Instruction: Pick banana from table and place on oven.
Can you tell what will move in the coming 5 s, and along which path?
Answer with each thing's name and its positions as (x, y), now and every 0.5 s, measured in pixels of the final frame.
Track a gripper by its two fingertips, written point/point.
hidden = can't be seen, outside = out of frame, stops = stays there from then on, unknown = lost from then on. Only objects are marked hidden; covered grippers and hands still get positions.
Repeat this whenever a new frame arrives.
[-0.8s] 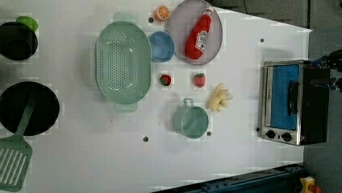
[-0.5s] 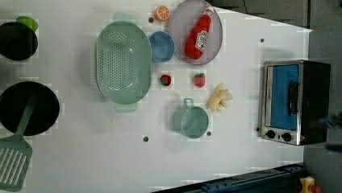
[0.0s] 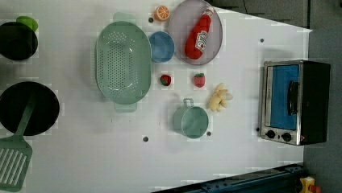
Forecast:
peeled plush banana: (219, 98) (219, 98) (219, 98) (219, 98) (219, 98) (219, 99) (225, 98) (269, 94) (319, 90) (336, 96) (333, 109)
black robot gripper: outside (246, 101)/(262, 118) (236, 93)/(251, 110) (226, 89)/(238, 106) (222, 94)/(232, 107) (218, 100)/(225, 107) (222, 101)/(227, 106) (267, 97)/(273, 104) (301, 95)/(308, 103) outside (332, 110)/(337, 116)

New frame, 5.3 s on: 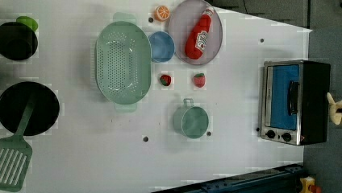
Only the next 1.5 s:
peeled plush banana: (336, 110) (331, 111) (326, 112) (321, 112)

